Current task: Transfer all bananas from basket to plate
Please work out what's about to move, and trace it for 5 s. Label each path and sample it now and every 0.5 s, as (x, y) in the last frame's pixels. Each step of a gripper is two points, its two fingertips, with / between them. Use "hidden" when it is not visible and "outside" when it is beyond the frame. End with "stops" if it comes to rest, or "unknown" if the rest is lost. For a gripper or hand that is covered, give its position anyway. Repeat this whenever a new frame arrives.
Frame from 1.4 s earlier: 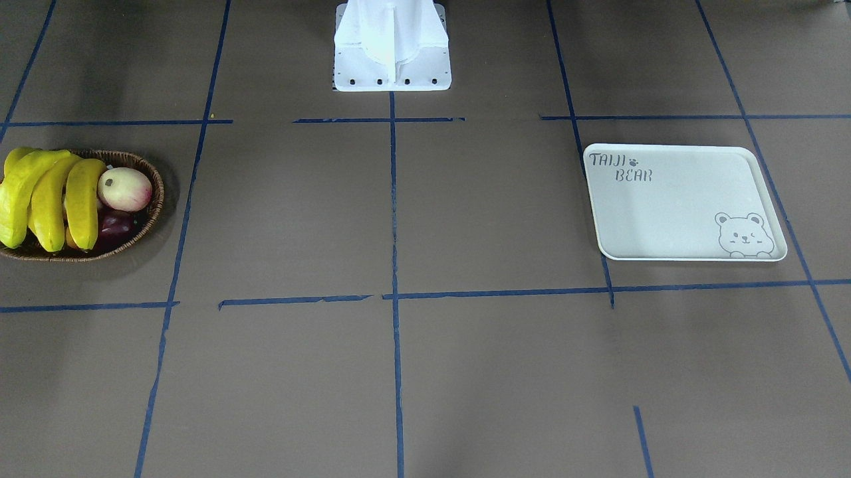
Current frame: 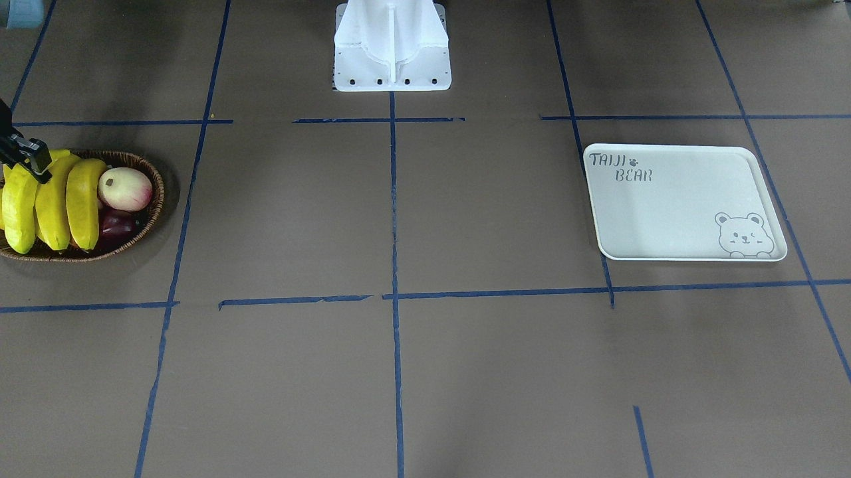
yellow banana: (20, 204) (78, 204) (136, 204) (194, 203) (296, 193) (370, 185) (408, 180) (438, 175) (439, 169) (441, 163) (442, 159)
robot's left gripper: outside outside outside/(844, 178) (826, 217)/(773, 206) (697, 212)/(656, 207) (568, 189)/(540, 197) (500, 169)/(471, 181) (475, 162)/(445, 175) (468, 167)/(439, 183) (464, 165)/(435, 181) (457, 165)/(431, 179)
robot's right gripper: (48, 181)/(30, 175) (22, 174)/(4, 171) (83, 186)/(63, 187) (199, 171)/(181, 177) (313, 162)/(298, 171) (390, 142)/(375, 152) (434, 143)/(419, 153) (446, 137)/(430, 147) (451, 127)/(436, 137) (451, 121)/(436, 132) (451, 119)/(437, 131)

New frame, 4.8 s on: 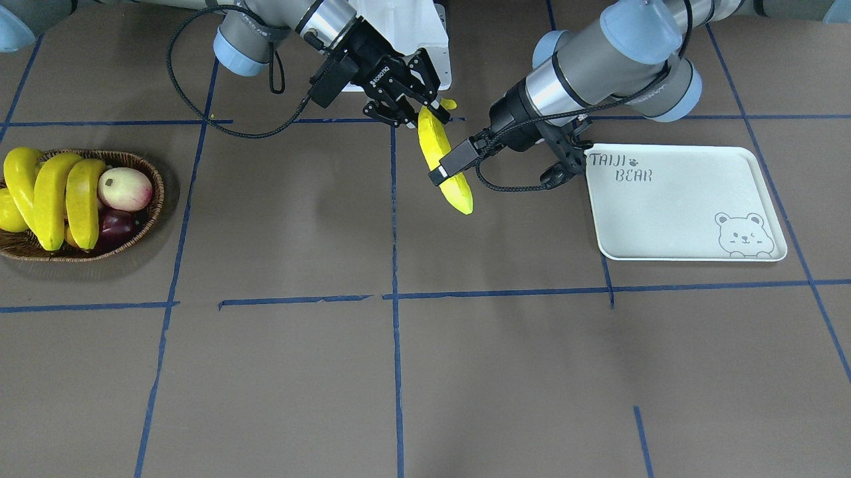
yellow banana: (441, 159) (444, 158) (446, 156) (448, 155) (473, 161) (542, 177) (613, 191) (712, 190) (731, 199) (745, 209) (751, 213)
robot's left gripper: (461, 165)/(433, 180) (453, 166)/(430, 178) (444, 170)/(433, 175) (447, 171)/(436, 176) (452, 174)/(441, 179) (508, 195)/(499, 201) (612, 208)/(604, 214) (710, 205)/(702, 211) (756, 214)/(748, 220) (765, 218)/(752, 227) (766, 211)/(742, 225)
robot's right gripper: (450, 120)/(436, 132) (452, 118)/(437, 130) (452, 117)/(437, 129) (458, 107)/(434, 128) (452, 87)/(415, 123) (382, 109)/(340, 133) (276, 163)/(228, 172) (155, 177)/(100, 188) (116, 176)/(59, 187) (114, 175)/(57, 187) (103, 176)/(45, 187)

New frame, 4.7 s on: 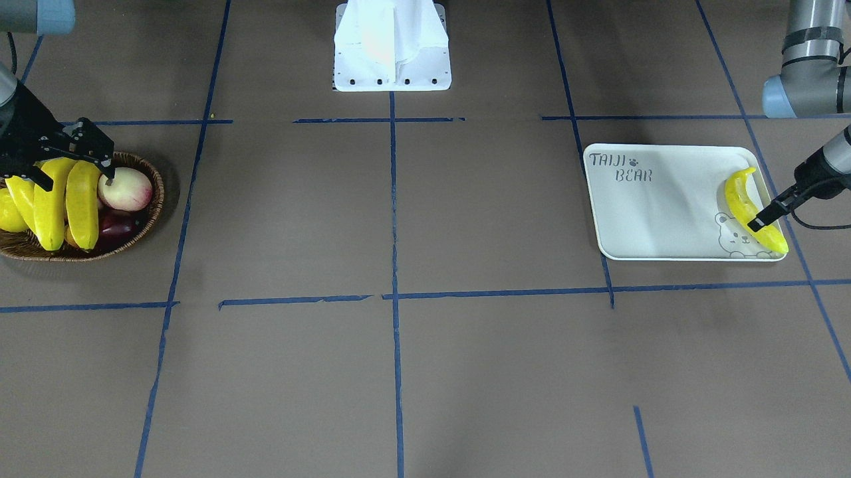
yellow banana: (23, 187) (23, 187) (23, 187) (23, 188) (23, 189) (22, 190) (21, 194) (13, 209) (24, 226) (74, 231) (130, 233)
robot's left gripper: (768, 216)/(750, 228) (761, 211)/(736, 222) (740, 206)/(716, 215) (734, 205)/(710, 214) (732, 205)/(709, 214) (732, 204)/(709, 214) (731, 202)/(708, 212) (730, 201)/(708, 211) (729, 202)/(706, 211) (711, 203)/(687, 211) (681, 210)/(654, 214)
robot's right gripper: (113, 176)/(56, 188) (90, 173)/(31, 185) (42, 161)/outside (29, 159)/outside (31, 163)/outside (41, 166)/outside (35, 173)/(12, 178) (35, 176)/(13, 181) outside outside (148, 196)/(127, 204)

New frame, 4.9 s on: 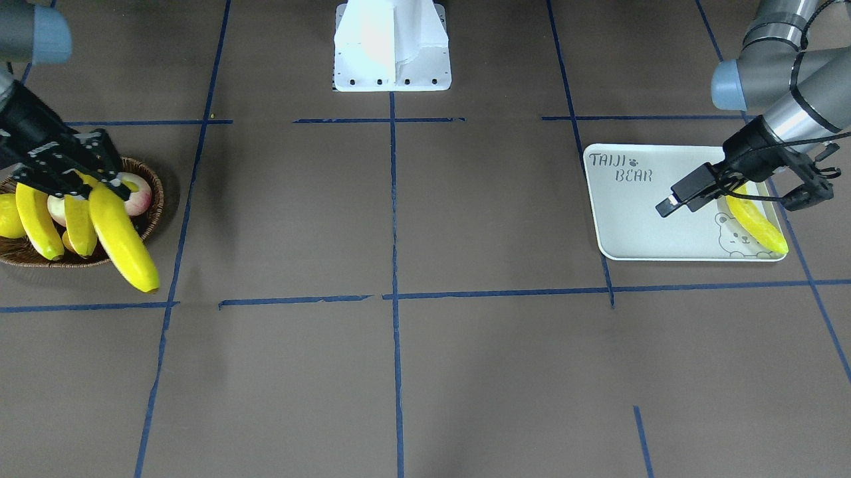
yellow banana: (118, 235) (209, 219) (299, 203) (376, 189) (392, 182) (408, 176) (415, 173) (423, 176) (458, 189) (548, 206) (636, 218)
robot's left gripper: (686, 209)/(659, 213) (619, 207)/(592, 212) (539, 193)/(511, 202) (470, 184)/(443, 195) (423, 176)/(395, 187) (411, 177)/(384, 186) (403, 186)/(391, 191) (409, 190)/(397, 195) (446, 205)/(436, 211) (533, 228)/(527, 237) (636, 229)/(629, 238)
robot's right gripper: (126, 198)/(105, 206) (250, 174)/(231, 184) (330, 155)/(312, 166) (386, 149)/(367, 160) (407, 141)/(389, 153) (415, 135)/(396, 147) (415, 133)/(397, 145) (422, 119)/(380, 146) (374, 125)/(331, 151) (296, 165)/(251, 179) (239, 193)/(188, 203)

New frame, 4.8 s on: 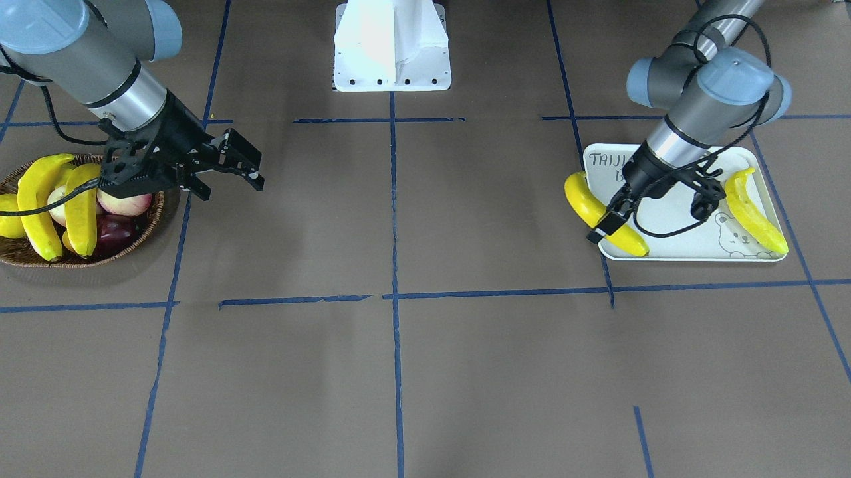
yellow banana: (601, 216) (686, 221) (748, 223) (757, 218) (730, 220) stops
robot's left gripper: (594, 231)/(589, 241) (683, 228)/(676, 237) (743, 238)/(734, 246) (751, 231)/(742, 239) (745, 226)/(735, 237) (738, 206)/(717, 223) (715, 193)/(692, 204) (710, 196)/(687, 206) stops
robot's right gripper: (262, 186)/(213, 196) (224, 195)/(173, 205) (219, 190)/(167, 200) (218, 189)/(167, 198) (218, 190)/(167, 200) (211, 192)/(159, 201) (135, 181)/(76, 193) (52, 160)/outside (32, 174)/outside (49, 181)/(1, 176) (56, 183)/(12, 179)

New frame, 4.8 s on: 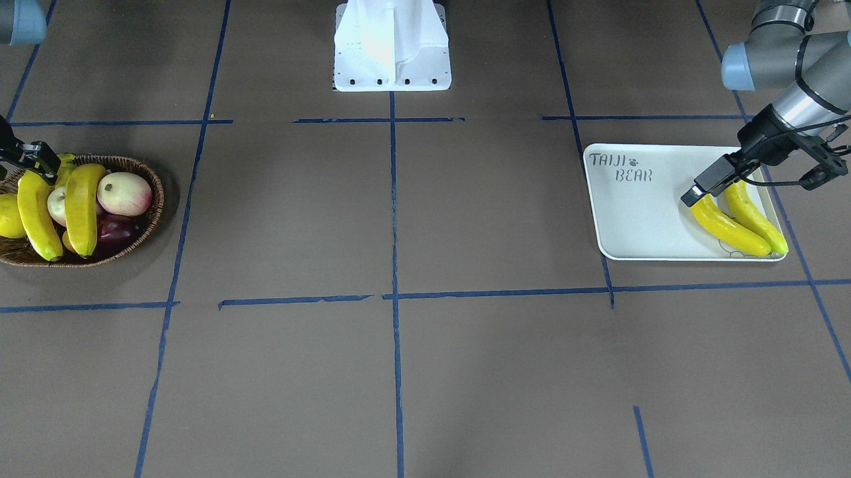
yellow banana: (36, 206) (36, 207) (36, 207) (37, 208) (37, 209) (30, 211) (50, 212) (132, 212) (213, 212) (288, 206) (332, 203)
robot's left gripper: (708, 195)/(684, 204) (708, 195)/(684, 203) (706, 194)/(682, 203) (702, 195)/(678, 204) (701, 196)/(677, 205) (698, 196)/(673, 204) (678, 197)/(652, 203) (615, 199)/(590, 203) (564, 196)/(537, 203) (503, 191)/(472, 206) (442, 191)/(413, 213)
robot's right gripper: (55, 182)/(10, 177) (59, 183)/(17, 179) (62, 183)/(24, 180) (64, 185)/(30, 183) (59, 190)/(32, 188) (38, 196)/(12, 194) (50, 197)/(23, 198) (115, 206)/(88, 210) (226, 197)/(202, 201) (297, 187)/(273, 188) (355, 186)/(332, 185)

